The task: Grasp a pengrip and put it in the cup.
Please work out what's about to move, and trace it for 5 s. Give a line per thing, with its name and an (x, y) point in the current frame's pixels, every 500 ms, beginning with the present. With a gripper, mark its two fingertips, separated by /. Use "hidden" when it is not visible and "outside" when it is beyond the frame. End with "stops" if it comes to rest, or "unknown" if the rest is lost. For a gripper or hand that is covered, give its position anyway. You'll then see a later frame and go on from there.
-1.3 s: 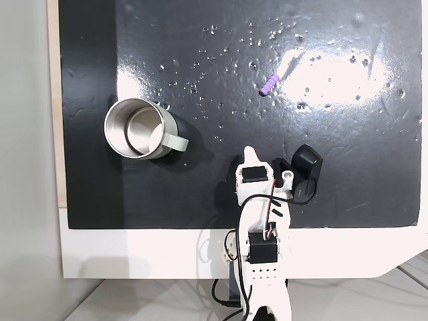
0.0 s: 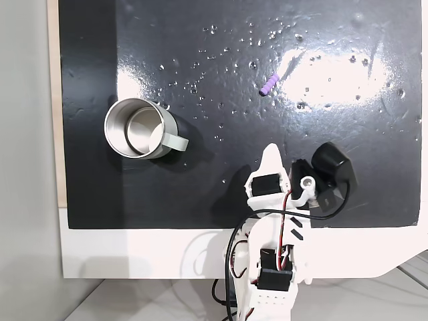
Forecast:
purple pen grip: (269, 85) (269, 85) (269, 85) hidden hidden hidden hidden hidden hidden (161, 96) (136, 106)
gripper: (277, 145)/(277, 145) (307, 130)/(307, 129) (299, 108)/(294, 97) (288, 97)/(274, 73) (284, 88)/(268, 66) (275, 88)/(261, 73) (276, 85)/(273, 83) (274, 86)/(273, 86) (227, 81)/(226, 80) (151, 94)/(150, 93) (134, 101)/(129, 97)

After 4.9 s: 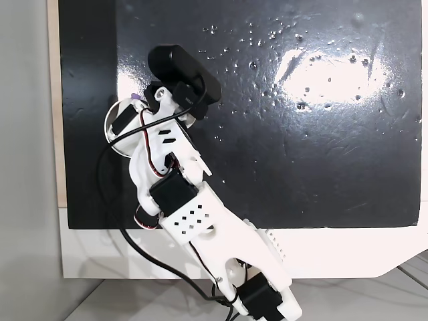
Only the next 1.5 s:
gripper: (132, 102)/(131, 101) (135, 110)/(109, 91) (140, 112)/(114, 94) (145, 110)/(119, 92)

